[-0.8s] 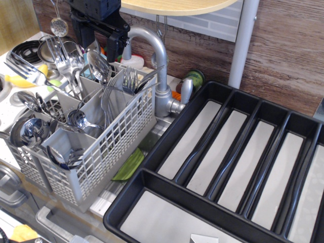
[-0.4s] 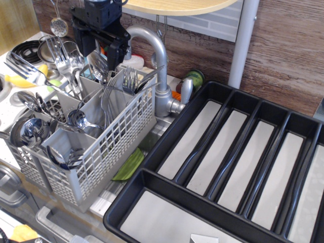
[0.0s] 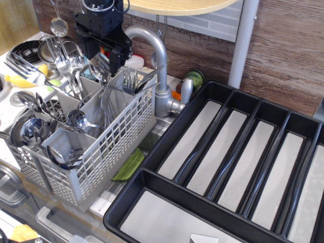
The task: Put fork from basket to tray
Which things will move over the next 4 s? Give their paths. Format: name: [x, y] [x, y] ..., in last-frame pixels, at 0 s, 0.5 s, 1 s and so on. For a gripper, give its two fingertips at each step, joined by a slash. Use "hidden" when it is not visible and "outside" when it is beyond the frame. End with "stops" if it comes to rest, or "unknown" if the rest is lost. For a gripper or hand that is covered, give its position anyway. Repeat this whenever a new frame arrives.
silver fork: [108, 89] [108, 89] [107, 72] hidden hidden [193, 84] [212, 111] [217, 119] [208, 132]
black robot gripper: [90, 59]/[114, 73] [98, 75]/[106, 79] [101, 51]/[106, 53] outside outside outside [230, 67]/[237, 66] [232, 79]/[239, 77] [223, 94]/[230, 93]

